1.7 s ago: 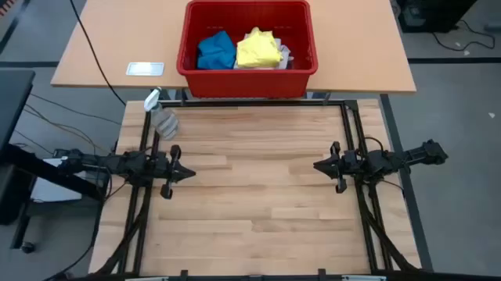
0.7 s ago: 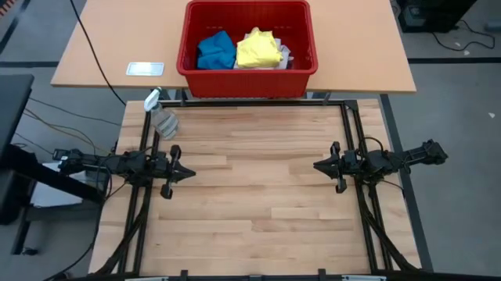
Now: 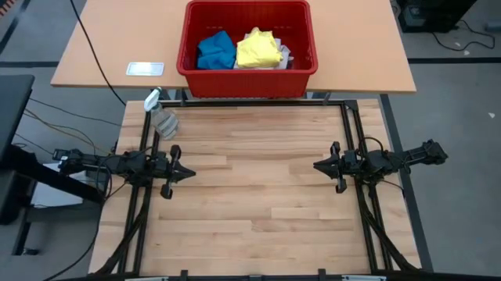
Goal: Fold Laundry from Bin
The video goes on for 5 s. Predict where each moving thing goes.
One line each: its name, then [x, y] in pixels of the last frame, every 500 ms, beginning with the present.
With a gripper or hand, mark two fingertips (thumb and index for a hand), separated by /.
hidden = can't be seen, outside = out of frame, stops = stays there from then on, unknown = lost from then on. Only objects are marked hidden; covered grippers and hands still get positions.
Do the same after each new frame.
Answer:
human hand: outside outside outside outside outside outside outside outside [305, 243]/[321, 233] [289, 221]/[307, 211] [291, 221]/[308, 211]
robot's left gripper: [196, 175]/[196, 176] [196, 175]/[196, 176] [196, 175]/[196, 176] [196, 175]/[196, 176] [196, 167]/[196, 168] [188, 145]/[188, 146] [191, 115]/[192, 116] [197, 99]/[197, 99] [193, 98]/[195, 99] [193, 100]/[202, 102] [193, 100]/[201, 103]
robot's right gripper: [312, 167]/[312, 164] [312, 167]/[312, 164] [312, 167]/[312, 164] [312, 167]/[312, 164] [315, 158]/[315, 156] [328, 125]/[327, 126] [318, 94]/[319, 95] [293, 59]/[301, 59] [277, 42]/[287, 38] [266, 50]/[275, 47] [267, 60]/[269, 59]

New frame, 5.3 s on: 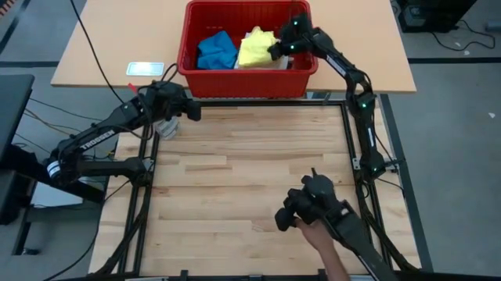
yellow shirt: [260, 49] [266, 49] [273, 94] [280, 148] [276, 157] [275, 162] [273, 167] [268, 173] [254, 183] stops
robot's left gripper: [194, 101]/[200, 103] [207, 102]/[212, 106] [216, 112]/[220, 118] [218, 121]/[221, 127] [217, 128]/[220, 134] [228, 142]/[232, 147] [235, 159]/[241, 163] [232, 170]/[238, 174] [230, 164]/[236, 167] [230, 171]/[236, 176] [235, 173]/[239, 178]
robot's right gripper: [266, 49]/[267, 49] [274, 33]/[274, 32] [272, 74]/[272, 73] [269, 130]/[269, 130] [259, 175]/[261, 173] [269, 161]/[274, 154] [282, 163]/[288, 158] [273, 170]/[278, 165] [260, 171]/[264, 167] [262, 168]/[266, 163] [262, 165]/[267, 160]

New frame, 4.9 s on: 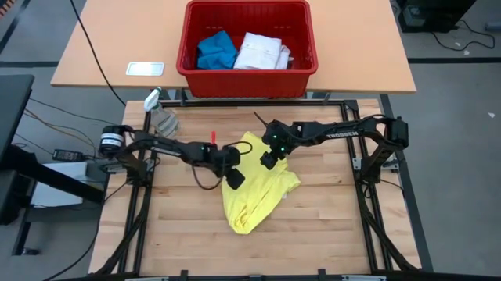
yellow shirt: [254, 183] [255, 182] [255, 182] [252, 180] [251, 174] [252, 166] [245, 155] [243, 153] [240, 151] [239, 144] [242, 150]
robot's left gripper: [234, 172]/[238, 177] [241, 178]/[242, 179] [237, 170]/[237, 170] [232, 160]/[232, 160] [230, 146]/[230, 146] [227, 131]/[227, 131] [223, 117]/[223, 117] [222, 119]/[222, 119] [214, 113]/[214, 113] [208, 112]/[208, 112] [217, 117]/[217, 117]
robot's right gripper: [262, 165]/[266, 160] [264, 164]/[269, 160] [264, 163]/[269, 159] [261, 147]/[266, 144] [257, 131]/[258, 128] [256, 130]/[256, 128] [259, 143]/[262, 139] [240, 152]/[243, 149] [239, 150]/[239, 150] [261, 122]/[261, 122] [265, 115]/[265, 115]

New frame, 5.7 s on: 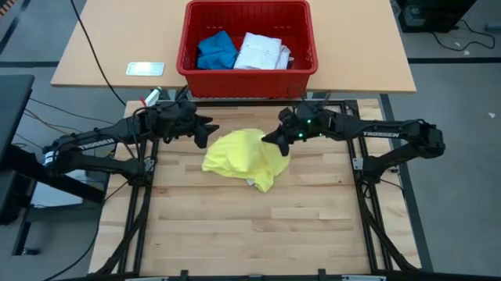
yellow shirt: [247, 157] [245, 158] [246, 159] [247, 159] [247, 160] [246, 159] [246, 157] [240, 153] [238, 148] [236, 150] [236, 153]
robot's left gripper: [214, 120]/[220, 127] [230, 130]/[233, 138] [245, 134]/[247, 143] [250, 135]/[252, 140] [252, 131]/[253, 139] [254, 138]/[254, 139] [252, 125]/[253, 126] [231, 111]/[231, 111] [225, 98]/[225, 98] [224, 98]/[224, 98] [214, 116]/[214, 116]
robot's right gripper: [261, 141]/[261, 141] [258, 151]/[258, 151] [254, 140]/[254, 140] [253, 135]/[253, 135] [253, 134]/[253, 134] [254, 126]/[254, 126] [254, 117]/[255, 116] [256, 135]/[259, 130] [248, 146]/[250, 137] [237, 139]/[239, 135] [254, 120]/[254, 120]

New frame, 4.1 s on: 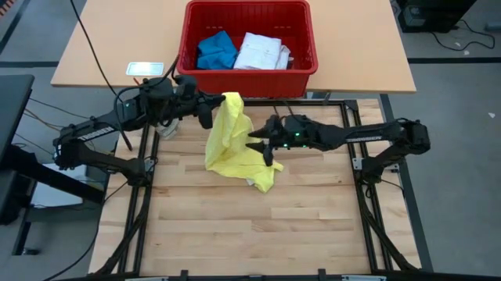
yellow shirt: [237, 148] [236, 151] [236, 153] [236, 151] [236, 148] [237, 145] [241, 143] [244, 139] [250, 126] [242, 114] [236, 111]
robot's left gripper: [225, 97]/[225, 97] [223, 100]/[223, 100] [214, 115]/[214, 115] [219, 104]/[219, 104] [219, 93]/[219, 93] [221, 89]/[221, 89] [233, 92]/[233, 92] [229, 99]/[229, 99] [213, 99]/[213, 99] [186, 75]/[186, 75] [173, 66]/[173, 66]
robot's right gripper: [245, 147]/[247, 138] [238, 136]/[238, 135] [258, 116]/[258, 116] [247, 131]/[249, 123] [236, 149]/[240, 132] [232, 140]/[238, 125] [239, 120]/[244, 113] [256, 100]/[256, 100] [277, 79]/[277, 78] [279, 52]/[279, 52] [285, 48]/[286, 47]

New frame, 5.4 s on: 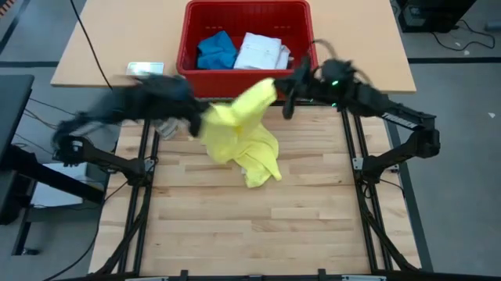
yellow shirt: [245, 133] [247, 145] [247, 146] [248, 147] [244, 140] [233, 131] [225, 142] [240, 151] [300, 150] [290, 168] [283, 180]
robot's left gripper: [214, 110]/[214, 110] [217, 121]/[217, 121] [218, 127]/[218, 127] [227, 133]/[227, 133] [215, 135]/[215, 135] [177, 87]/[177, 87] [189, 123]/[189, 123] [200, 155]/[200, 155] [256, 167]/[256, 167] [240, 175]/[240, 175] [205, 205]/[205, 205]
robot's right gripper: [267, 86]/[267, 85] [260, 110]/[261, 110] [263, 109]/[263, 109] [262, 113]/[262, 113] [261, 107]/[261, 106] [269, 52]/[270, 51] [263, 103]/[263, 103] [291, 119]/[291, 119] [346, 81]/[346, 80] [286, 109]/[286, 109] [234, 155]/[234, 154]

